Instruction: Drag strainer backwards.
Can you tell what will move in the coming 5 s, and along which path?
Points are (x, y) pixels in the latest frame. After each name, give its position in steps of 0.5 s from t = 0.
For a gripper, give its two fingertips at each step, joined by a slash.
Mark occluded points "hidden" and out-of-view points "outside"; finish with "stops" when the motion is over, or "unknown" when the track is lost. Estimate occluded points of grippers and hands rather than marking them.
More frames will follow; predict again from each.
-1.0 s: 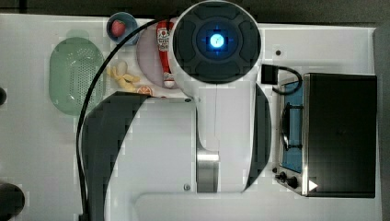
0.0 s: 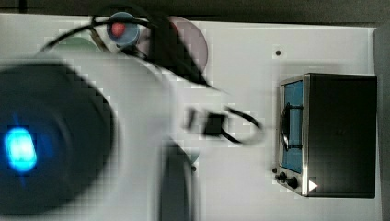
green oval strainer: (77, 76) (77, 76) (77, 76) (77, 76) (77, 80) (77, 83) (78, 94) (78, 108) (78, 123) (77, 137) (75, 152)
gripper: (169, 110)/(140, 65) (109, 108)/(98, 76) (91, 107)/(86, 78) (71, 96)/(71, 69) (82, 111)/(85, 88) (75, 112)/(79, 88) (79, 129)/(82, 105) (76, 141)/(78, 116) (73, 154)/(74, 129) (71, 169)/(72, 144) (66, 183)/(67, 158)

